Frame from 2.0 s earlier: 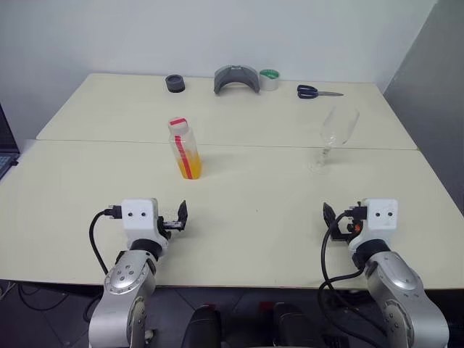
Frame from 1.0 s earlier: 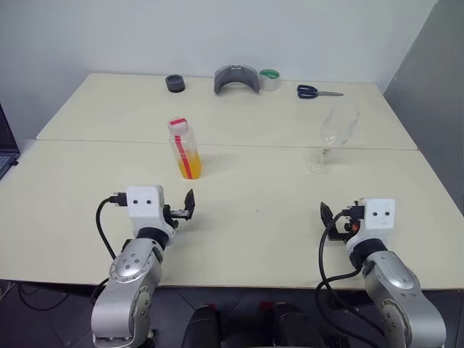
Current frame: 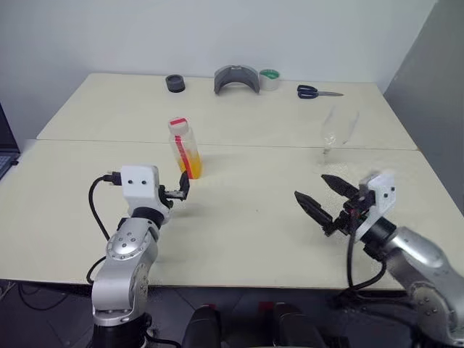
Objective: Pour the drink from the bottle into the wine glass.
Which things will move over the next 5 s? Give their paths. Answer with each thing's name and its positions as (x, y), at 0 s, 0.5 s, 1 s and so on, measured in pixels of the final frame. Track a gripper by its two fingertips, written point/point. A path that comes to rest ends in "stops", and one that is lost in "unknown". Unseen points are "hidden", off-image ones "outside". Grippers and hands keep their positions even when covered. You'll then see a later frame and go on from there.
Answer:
clear bottle of orange drink: (186, 150) (186, 150) (186, 150) (186, 150) (186, 150) (186, 150) (190, 150) (190, 150) (203, 151) (222, 153) (237, 157)
white bottle cap with red stripe: (178, 125) (178, 125) (178, 125) (178, 125) (178, 125) (178, 125) (184, 125) (184, 123) (197, 123) (220, 125) (237, 129)
left gripper: (140, 171)/(186, 170) (152, 161)/(196, 162) (160, 150)/(204, 152) (161, 147)/(204, 149) (163, 138)/(205, 139) (167, 133)/(208, 134) (175, 131)/(201, 132) (175, 131)/(201, 131) (189, 130)/(215, 132) (213, 131)/(238, 137) (234, 135)/(256, 144)
right gripper: (294, 191)/(321, 175) (278, 183)/(297, 157) (282, 188)/(298, 160) (279, 180)/(296, 151) (278, 176)/(297, 148) (280, 173)/(299, 146) (280, 173)/(299, 146) (277, 171)/(297, 145) (271, 155)/(294, 130) (261, 130)/(286, 106) (245, 119)/(271, 100)

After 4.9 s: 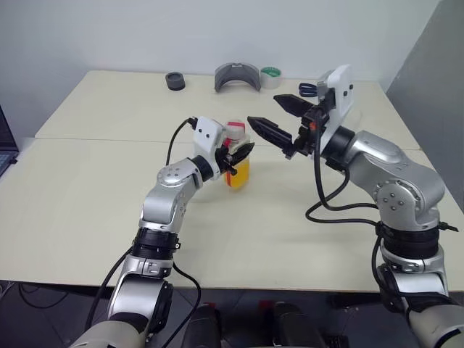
clear bottle of orange drink: (236, 157) (244, 158) (251, 164) (253, 162) (253, 162) (252, 172) (254, 177) (252, 159) (253, 155) (254, 155) (255, 176)
white bottle cap with red stripe: (235, 129) (245, 129) (252, 134) (254, 132) (254, 131) (253, 142) (254, 145) (253, 129) (255, 125) (255, 125) (255, 144)
left gripper: (232, 134)/(254, 143) (243, 136)/(263, 148) (253, 142)/(273, 155) (256, 140)/(275, 154) (256, 139)/(276, 152) (263, 150)/(277, 167) (272, 156)/(281, 177) (263, 140)/(277, 157) (260, 136)/(276, 151) (260, 136)/(276, 150) (271, 156)/(281, 176)
right gripper: (247, 117)/(273, 97) (237, 128)/(262, 110) (236, 129)/(261, 111) (236, 131)/(261, 113) (242, 128)/(257, 117) (243, 140)/(251, 126) (245, 147)/(249, 127) (237, 137)/(260, 114) (235, 129)/(263, 108) (241, 126)/(258, 112) (245, 150)/(249, 129)

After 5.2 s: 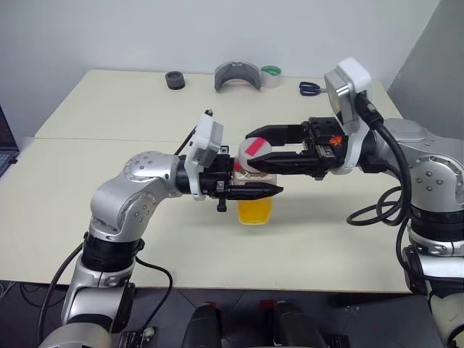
clear bottle of orange drink: (255, 186) (252, 169) (250, 159) (252, 160) (251, 164) (249, 167) (246, 165) (250, 162) stops
white bottle cap with red stripe: (255, 154) (253, 139) (250, 130) (253, 130) (252, 133) (249, 134) (245, 132) (250, 131) stops
left gripper: (276, 167)/(283, 189) (266, 152)/(277, 170) (258, 141)/(273, 157) (259, 141)/(275, 157) (260, 145)/(274, 161) (261, 147)/(274, 165) (258, 145)/(272, 163) (260, 144)/(274, 161) stops
right gripper: (246, 162)/(245, 137) (238, 149)/(253, 121) (231, 136)/(257, 112) (232, 134)/(252, 115) (238, 138)/(252, 118) (249, 150)/(262, 119) (245, 148)/(264, 114) (231, 136)/(258, 107) (233, 137)/(260, 108) (238, 136)/(265, 107) (241, 136)/(268, 109)

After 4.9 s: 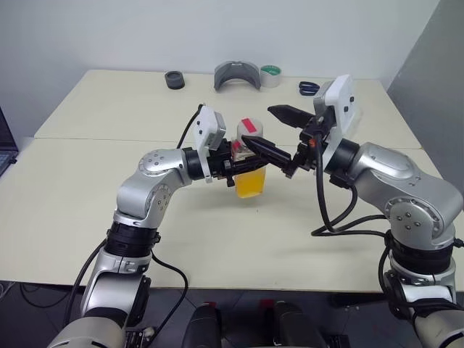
clear bottle of orange drink: (249, 161) (250, 160) (251, 160) (251, 160) (251, 160) (252, 159) (252, 159) (252, 159) (251, 155) (254, 156) (260, 165)
white bottle cap with red stripe: (249, 130) (251, 129) (252, 129) (252, 129) (252, 128) (252, 128) (252, 128) (253, 128) (251, 120) (257, 120) (268, 133)
left gripper: (258, 142)/(273, 159) (259, 142)/(274, 158) (260, 141)/(274, 158) (260, 141)/(275, 157) (260, 141)/(275, 157) (260, 141)/(276, 157) (260, 141)/(276, 157) (261, 141)/(276, 157) (261, 135)/(277, 151) (266, 136)/(281, 152) (274, 144)/(286, 162)
right gripper: (241, 136)/(268, 109) (242, 136)/(268, 109) (244, 138)/(271, 110) (251, 140)/(277, 113) (257, 143)/(283, 116) (256, 156)/(281, 128) (235, 137)/(260, 109) (230, 135)/(254, 107) (232, 122)/(248, 103) (240, 123)/(251, 104) (254, 141)/(257, 118)

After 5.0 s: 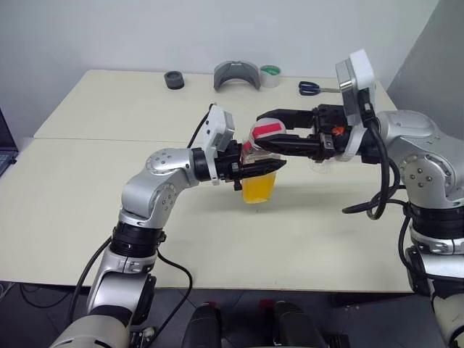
clear bottle of orange drink: (260, 165) (256, 169) (255, 166) (258, 165) (254, 165) (193, 141) (156, 142) (154, 148) (150, 149) stops
white bottle cap with red stripe: (268, 133) (303, 94) (339, 191) (340, 208) hidden (343, 210) (343, 210) (343, 210) (343, 210) (343, 210) hidden
left gripper: (274, 144)/(286, 162) (271, 149)/(283, 167) (270, 146)/(281, 164) (273, 145)/(285, 163) (268, 144)/(279, 162) (183, 123)/(211, 127) (138, 123)/(166, 122) (136, 129)/(162, 128) (128, 138)/(170, 136) (130, 163)/(173, 163) (151, 187)/(191, 195)
right gripper: (254, 141)/(257, 118) (286, 101)/(292, 78) (325, 187)/(345, 182) (319, 199)/(344, 189) (308, 190)/(329, 161) (275, 177)/(288, 140) (261, 173)/(272, 138) (258, 170)/(270, 136) (258, 170)/(273, 136) (257, 177)/(273, 144) (282, 183)/(305, 161)

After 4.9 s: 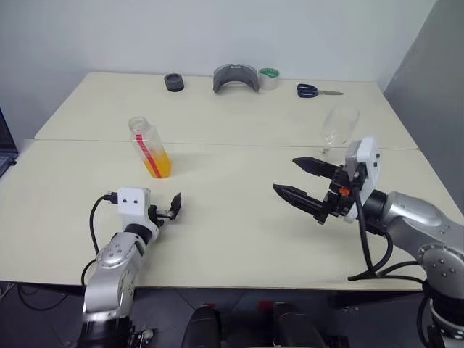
clear bottle of orange drink: (150, 149) (146, 151) (146, 151) (146, 151) (144, 152) (130, 156) (143, 151) stops
clear wine glass: (334, 138) (329, 136) (331, 136) (331, 136) (321, 135) (276, 130) (217, 155) stops
left gripper: (136, 189)/(181, 192) (207, 180)/(231, 205) (217, 163)/(239, 189) (218, 164)/(240, 189) (210, 170)/(233, 194) (167, 208)/(195, 226) (136, 225)/(173, 239) (146, 218)/(183, 231) (127, 213)/(165, 219) (112, 215)/(153, 215) (107, 203)/(148, 201)
right gripper: (273, 186)/(292, 159) (319, 172)/(357, 166) (321, 152)/(358, 149) (310, 149)/(346, 146) (305, 142)/(318, 140) (256, 142)/(267, 138) (209, 167)/(218, 161) (212, 183)/(233, 165) (245, 196)/(262, 172) (268, 213)/(282, 184) (277, 213)/(288, 181)

